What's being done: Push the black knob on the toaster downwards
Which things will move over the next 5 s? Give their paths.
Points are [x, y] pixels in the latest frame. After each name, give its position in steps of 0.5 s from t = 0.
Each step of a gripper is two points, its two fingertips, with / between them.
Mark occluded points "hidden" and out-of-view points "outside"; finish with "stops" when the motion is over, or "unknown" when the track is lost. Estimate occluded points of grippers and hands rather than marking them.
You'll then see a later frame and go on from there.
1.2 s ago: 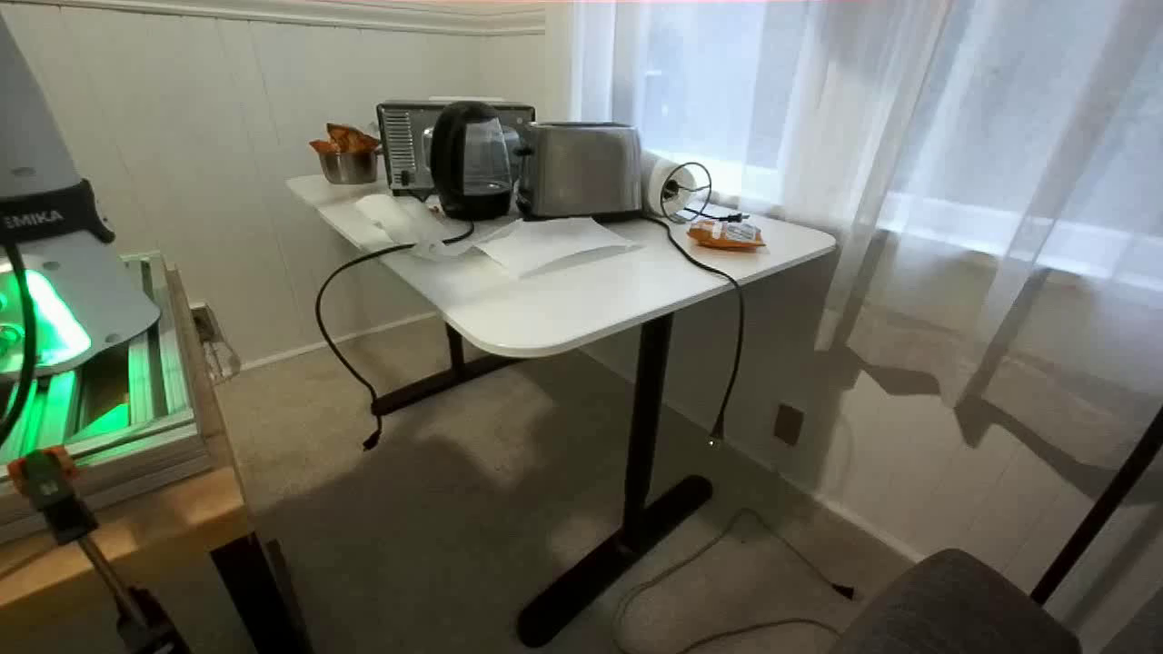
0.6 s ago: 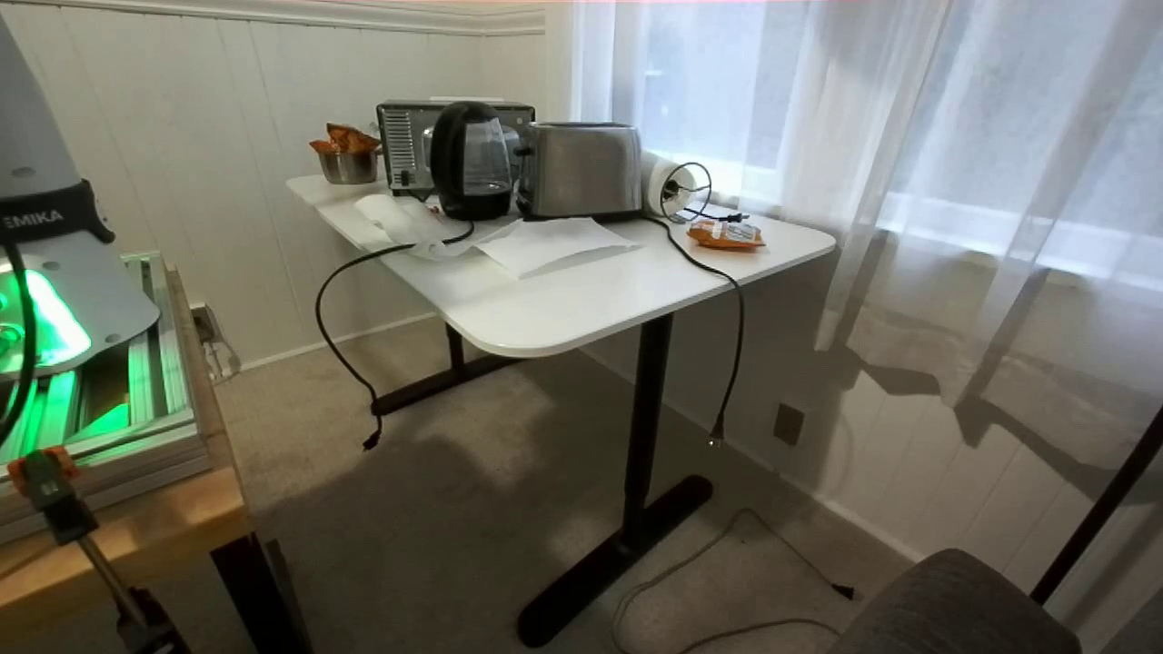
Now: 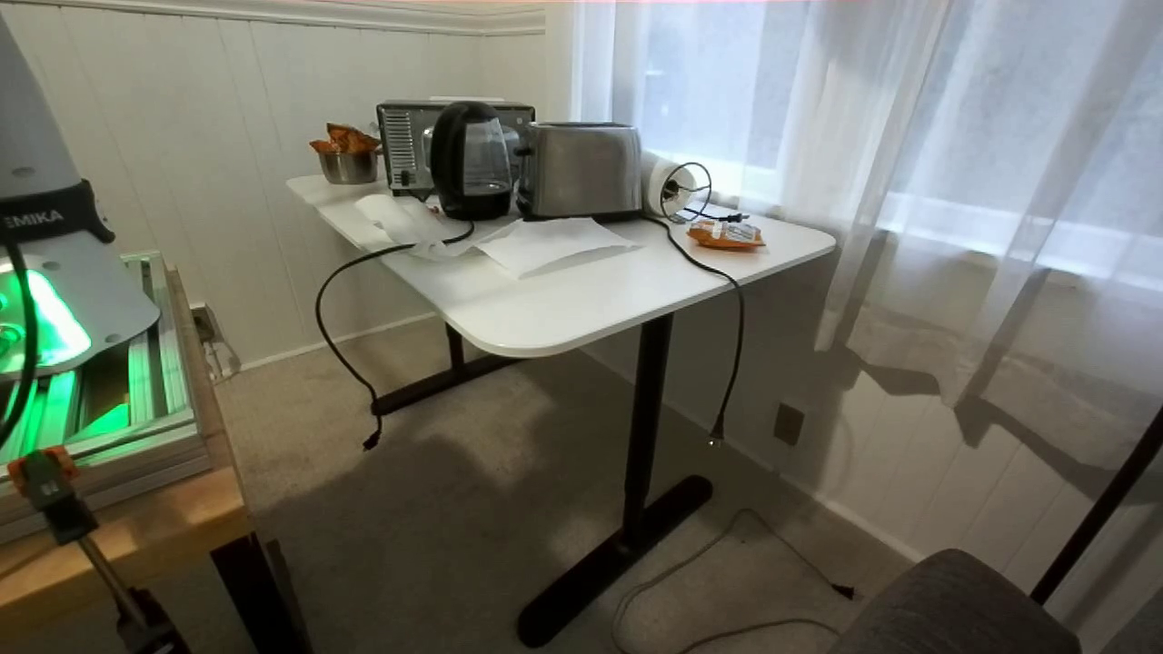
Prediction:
gripper: outside outside [421, 24]/[422, 12] [455, 59]/[453, 48] [459, 67]/[458, 62] [458, 71]/[458, 71] [464, 97]/[464, 97] [480, 115]/[480, 115] [495, 130]/[495, 130] [504, 138]/[504, 137] [515, 143]/[515, 142]

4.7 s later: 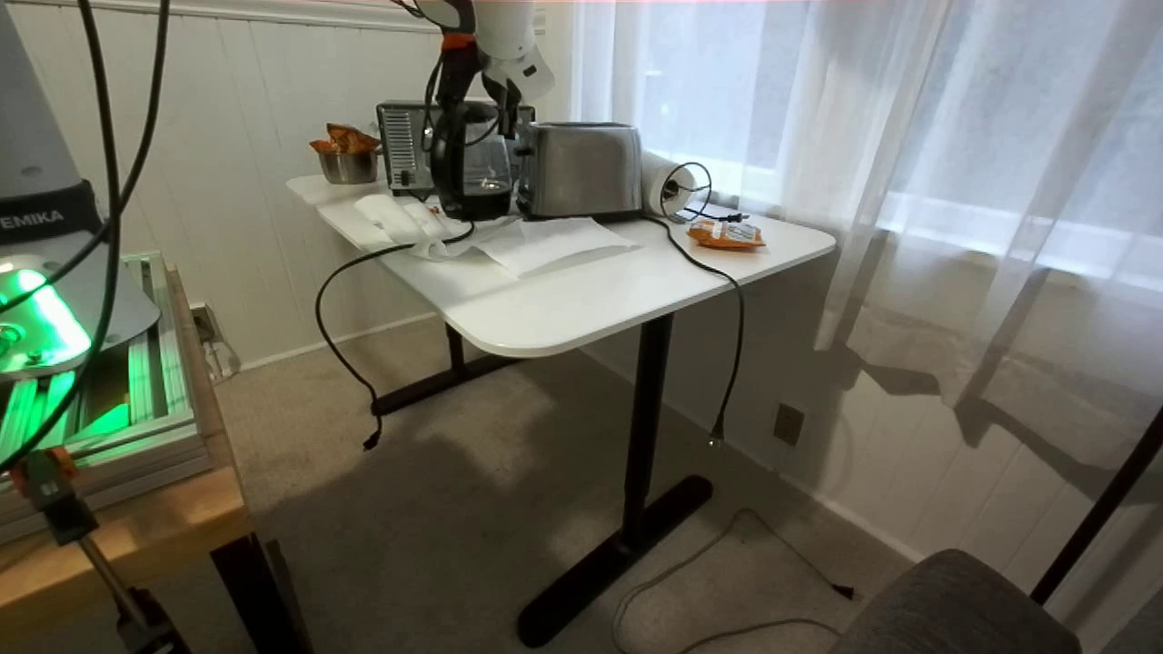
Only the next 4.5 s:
gripper: [509, 139]/[509, 138] [514, 146]/[514, 146] [511, 172]/[511, 171] [505, 207]/[505, 206] [517, 216]/[517, 215] [522, 170]/[522, 170] [494, 83]/[493, 74] [484, 15]/[479, 9] outside outside

